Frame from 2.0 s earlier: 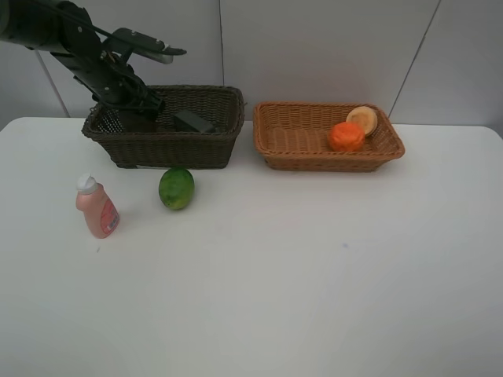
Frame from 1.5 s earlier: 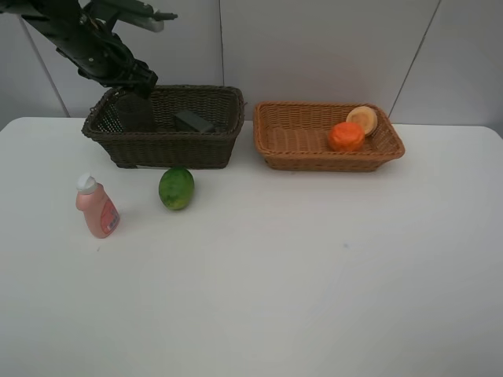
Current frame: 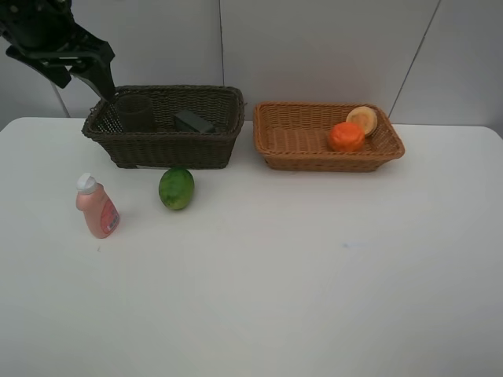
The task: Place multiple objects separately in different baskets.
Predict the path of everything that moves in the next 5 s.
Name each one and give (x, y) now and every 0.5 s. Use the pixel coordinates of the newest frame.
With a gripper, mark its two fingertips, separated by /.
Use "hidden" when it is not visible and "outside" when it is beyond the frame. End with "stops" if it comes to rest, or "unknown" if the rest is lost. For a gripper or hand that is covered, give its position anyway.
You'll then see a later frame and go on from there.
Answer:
black robot gripper: (63, 87)/(111, 102) (64, 95)/(112, 106) (52, 108)/(103, 117) (31, 134)/(84, 144) (33, 162)/(85, 173) (45, 176)/(94, 190) (56, 187)/(102, 200) (67, 204)/(111, 216) (74, 205)/(109, 217) (79, 203)/(105, 215) (79, 203)/(106, 215)

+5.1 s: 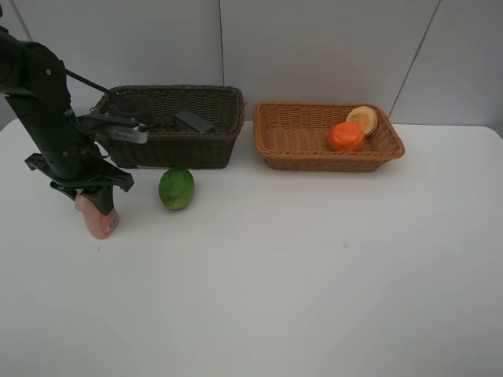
pink bottle with white cap: (97, 210) (84, 182) (73, 134) (96, 65) (166, 62) (200, 77) (205, 89) (209, 99) (218, 107) (224, 112) (224, 112)
black robot gripper: (79, 203)/(106, 215) (67, 174)/(96, 186) (52, 121)/(86, 134) (76, 54)/(109, 66) (151, 55)/(176, 64) (190, 71)/(210, 79) (195, 83)/(214, 91) (194, 90)/(217, 98) (187, 95)/(219, 105) (176, 95)/(216, 106) (160, 87)/(204, 97)

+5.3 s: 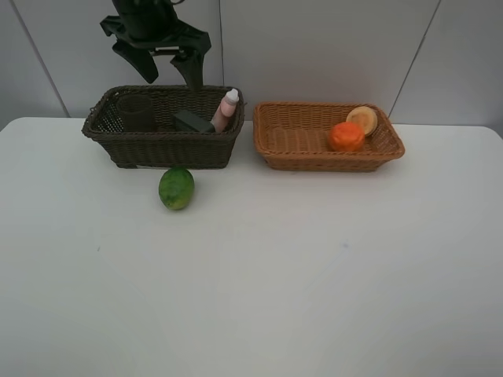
black robot gripper: (151, 82)/(196, 93) (165, 85)/(218, 91) (150, 130)/(204, 137) (134, 163)/(189, 171) (128, 170)/(183, 178) (136, 168)/(188, 175) (142, 176)/(191, 182) (148, 180)/(195, 187) (152, 186)/(198, 193) (153, 190)/(198, 197) (155, 191)/(196, 198)

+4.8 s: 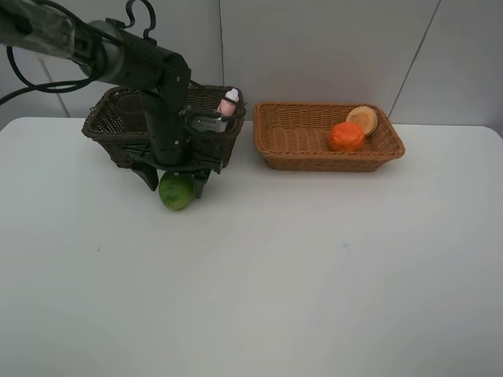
green oval fruit: (176, 188) (175, 189) (174, 189) (176, 190) (181, 192) (195, 183) (213, 166) (247, 124) (285, 82) (301, 83) (301, 93)
black robot gripper: (153, 191)/(198, 198) (158, 191)/(193, 198) (158, 192)/(193, 199) (159, 192)/(194, 199) (164, 193)/(200, 201) (179, 184)/(215, 195) (197, 165)/(235, 177) (230, 121)/(269, 132) (271, 78)/(307, 86) (288, 78)/(320, 85) (288, 90)/(318, 97)

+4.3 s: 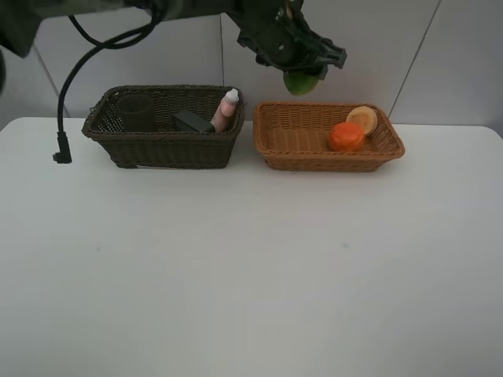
green oval fruit: (301, 78) (301, 89) (300, 100) (301, 110) (303, 117) (305, 124) stops
black robot gripper: (288, 73)/(321, 80) (288, 85)/(319, 92) (288, 96)/(317, 103) (287, 105)/(315, 113) (286, 106)/(316, 115) (284, 107)/(317, 117) (283, 106)/(316, 118) (265, 91)/(298, 110) (224, 75)/(260, 100) (147, 78)/(189, 104) (21, 128)/(68, 156)

